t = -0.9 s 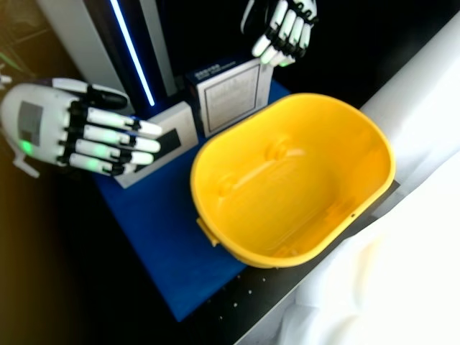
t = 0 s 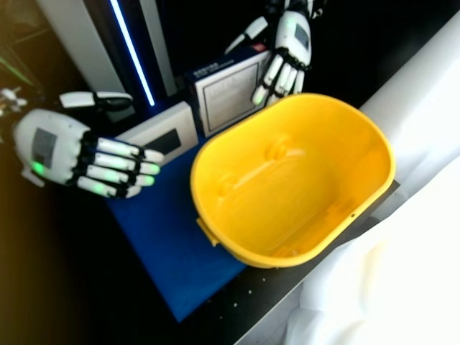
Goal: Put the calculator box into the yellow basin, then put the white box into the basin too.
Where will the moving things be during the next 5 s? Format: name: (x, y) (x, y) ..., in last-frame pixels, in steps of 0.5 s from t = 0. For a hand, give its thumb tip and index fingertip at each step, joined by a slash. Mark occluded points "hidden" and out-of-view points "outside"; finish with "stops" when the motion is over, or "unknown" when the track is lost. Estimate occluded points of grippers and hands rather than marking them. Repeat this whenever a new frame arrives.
navy and white calculator box: (230, 95) (235, 91) (243, 84) (267, 66) (290, 48) (305, 115) (303, 150) (324, 170) (313, 180) (292, 188) (288, 189)
white box with gray rectangle: (152, 144) (153, 141) (154, 139) (156, 139) (157, 139) (159, 138) (160, 138) (163, 132) (165, 111) (167, 87) (172, 77)
left robot hand: (132, 101)/(163, 157) (131, 119)/(156, 150) (130, 134)/(151, 144) (132, 134)/(153, 144) (134, 133)/(156, 143) (137, 133)/(158, 143) (138, 132)/(159, 142) (141, 128)/(163, 137) (142, 108)/(164, 117) (142, 86)/(165, 93) (142, 69)/(165, 77)
right robot hand: (226, 52)/(255, 102) (237, 54)/(255, 92) (252, 51)/(263, 77) (280, 28)/(301, 42) (308, 5)/(339, 8) (319, 59)/(342, 91) (312, 99)/(333, 138) (317, 130)/(372, 171) (343, 93)/(412, 113) (373, 39)/(449, 31) (381, 42)/(458, 39)

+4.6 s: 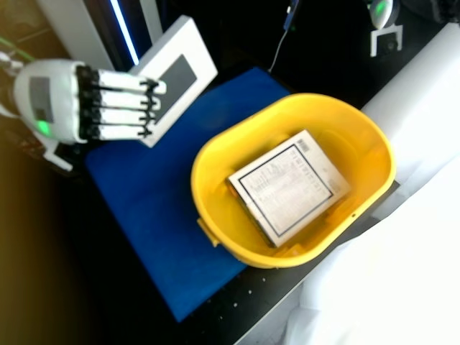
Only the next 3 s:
white box with gray rectangle: (167, 82) (173, 76) (179, 70) (253, 83) (297, 119) (274, 200) (277, 204)
left robot hand: (142, 81)/(165, 88) (141, 66)/(165, 74) (140, 50)/(165, 60) (221, 70)/(251, 76) (282, 92)/(333, 83) (278, 101)/(384, 71) (255, 74)/(354, 37)
right robot hand: (379, 28)/(456, 14) (382, 46)/(458, 45) (385, 64)/(459, 76) (391, 66)/(459, 79) (394, 67)/(459, 78) (394, 62)/(459, 68) (382, 36)/(459, 22)

